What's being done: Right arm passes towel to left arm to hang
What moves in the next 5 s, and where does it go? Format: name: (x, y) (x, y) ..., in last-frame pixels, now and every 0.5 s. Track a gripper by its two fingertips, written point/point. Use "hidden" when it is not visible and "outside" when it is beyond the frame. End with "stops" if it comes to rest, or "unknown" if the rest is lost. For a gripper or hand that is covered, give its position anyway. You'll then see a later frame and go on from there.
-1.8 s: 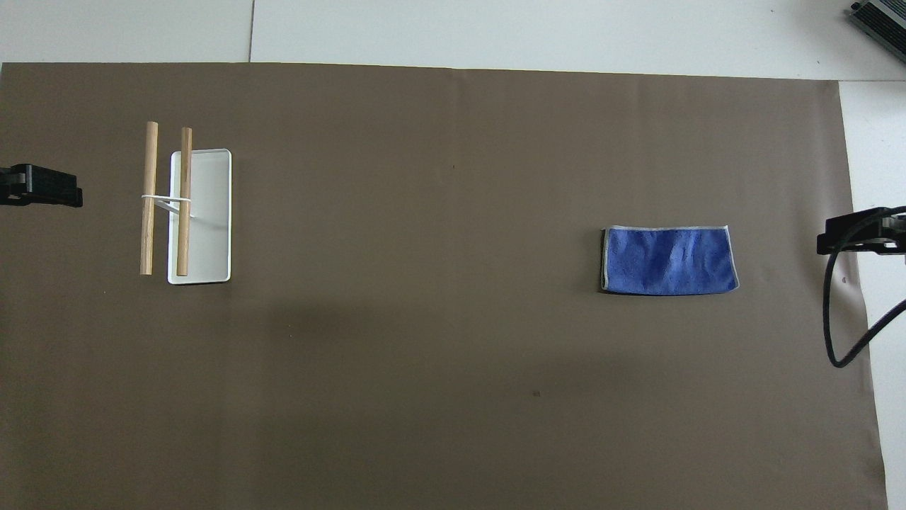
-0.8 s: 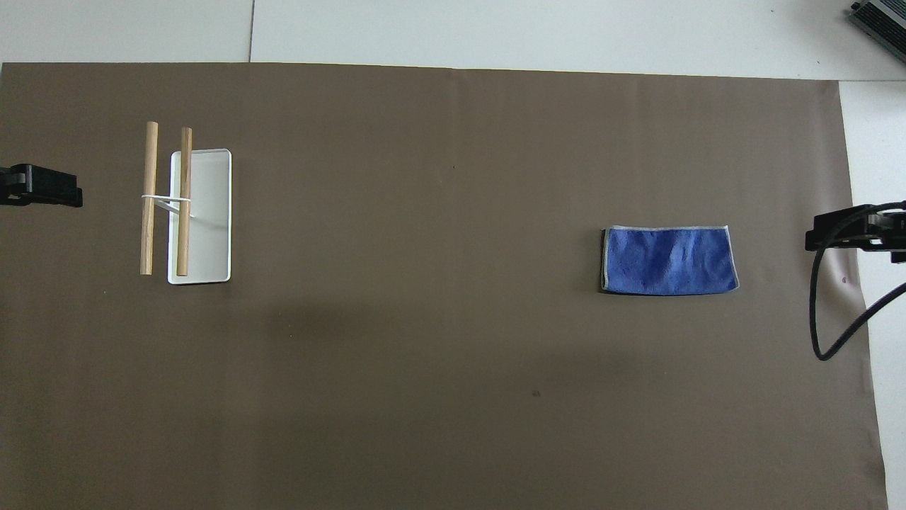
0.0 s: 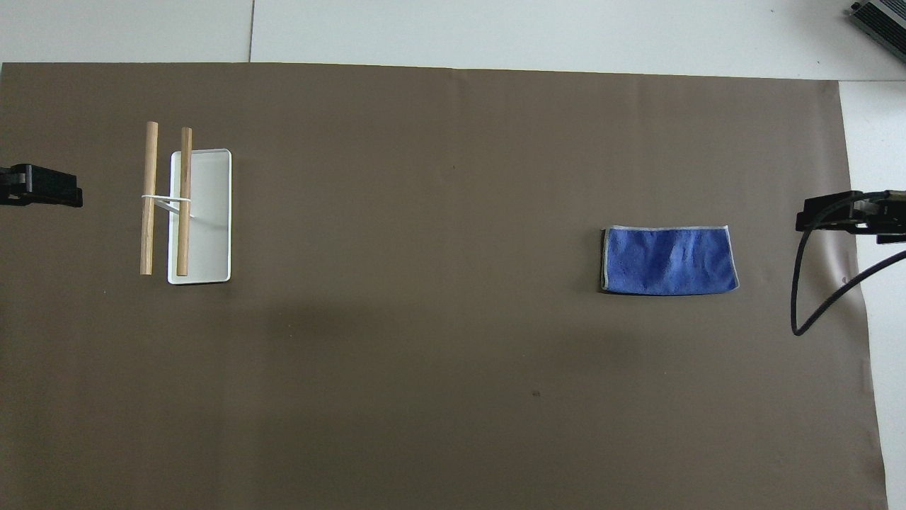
blue towel: (670, 261) (670, 261) (670, 261) (670, 261) (670, 259) (666, 247) (640, 207) (554, 169) (438, 160) (331, 159) (292, 181)
robot's left gripper: (69, 196)/outside (69, 196)/outside (69, 196)/outside (69, 196)/outside (69, 196)/outside (69, 196)/outside (69, 196)/outside (69, 196)/outside (74, 206)/outside (75, 211)/outside (99, 199)/(25, 236)
robot's right gripper: (877, 234)/(801, 222) (790, 219)/(728, 214) (728, 234)/(678, 235) (701, 253)/(655, 256) (688, 255)/(662, 258) (677, 245)/(675, 245) (648, 204)/(647, 203) (568, 160)/(567, 158) (419, 150)/(419, 148) (364, 148)/(365, 145) (323, 177)/(324, 174)

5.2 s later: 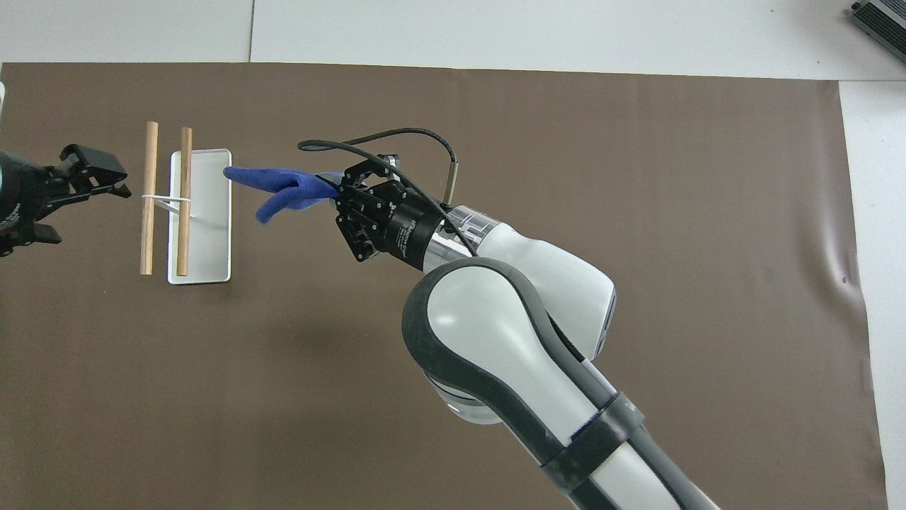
blue towel: (283, 188) (293, 181) (299, 180) (300, 180) (302, 178) (302, 178) (302, 178) (305, 178) (311, 176) (313, 178) (258, 189)
robot's left gripper: (116, 189)/(50, 232) (145, 154)/(114, 217) (156, 136)/(151, 207) (226, 153)/(222, 223) (246, 128)/(250, 201) (251, 128)/(256, 187) (263, 143)/(265, 194) (263, 144)/(265, 174) (264, 158)/(265, 160) (264, 158)/(264, 161) (251, 155)/(250, 157)
robot's right gripper: (317, 182)/(317, 179) (326, 174)/(326, 171) (331, 171)/(331, 168) (332, 170)/(332, 167) (333, 169)/(333, 166) (333, 169)/(334, 166) (334, 169)/(334, 166) (335, 168)/(335, 165) (339, 165)/(339, 162) (342, 171)/(344, 150) (412, 185)/(393, 134)

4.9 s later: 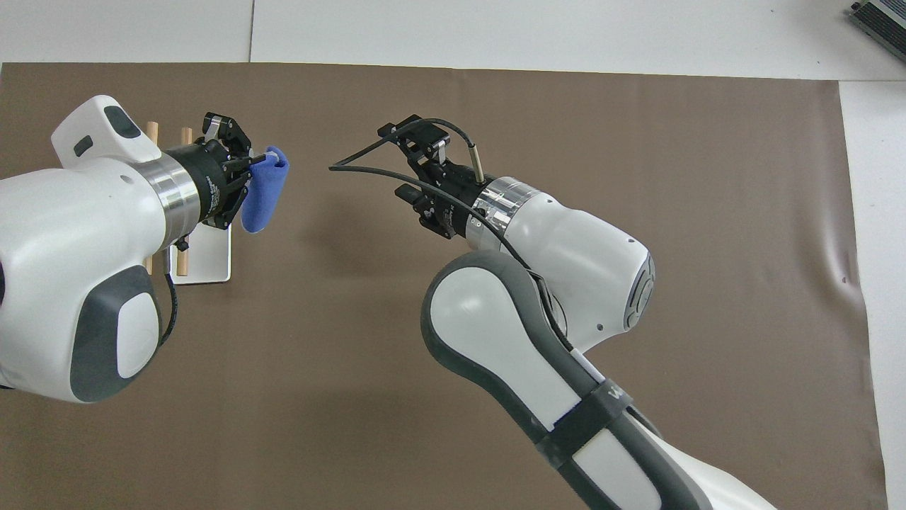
blue towel: (263, 188) (231, 194) (187, 209) (155, 202) (155, 200) (160, 196) (161, 194) (171, 198) (178, 200) stops
robot's left gripper: (254, 156)/(254, 158) (186, 147)/(186, 149) (122, 165)/(121, 167) (76, 166)/(76, 168) (69, 162)/(69, 164) (78, 157)/(76, 158) (79, 154)/(78, 155) (84, 150)/(81, 154) (76, 115)/(49, 153) (64, 116)/(29, 152) (65, 150)/(16, 177)
robot's right gripper: (395, 184)/(381, 131) (525, 148)/(495, 114) (621, 138)/(573, 134) (694, 151)/(636, 150) (774, 176)/(707, 166) (840, 220)/(769, 203) (858, 231)/(787, 212) stops

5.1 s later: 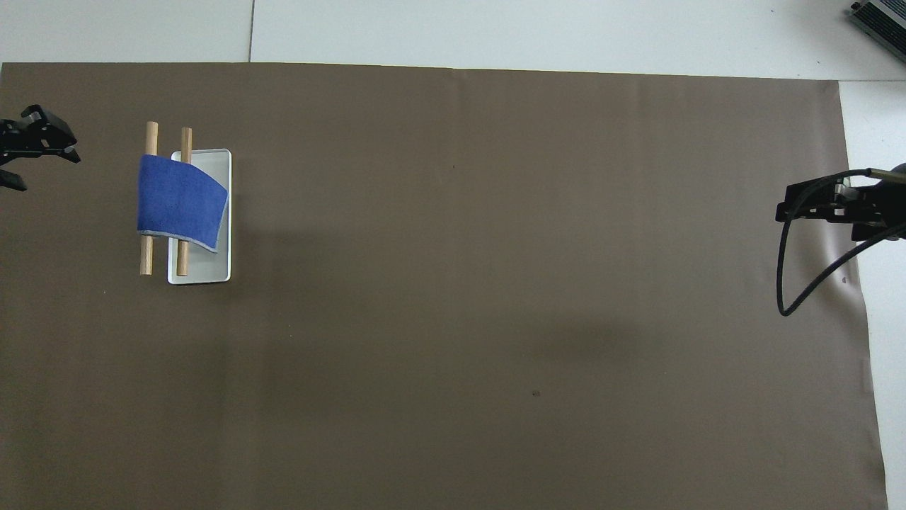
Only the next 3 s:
robot's left gripper: (66, 154)/(16, 181) (95, 190)/(38, 210) (91, 206)/(21, 223) (89, 188)/(6, 208) (90, 183)/(7, 202) (95, 189)/(13, 199) (94, 189)/(12, 197)

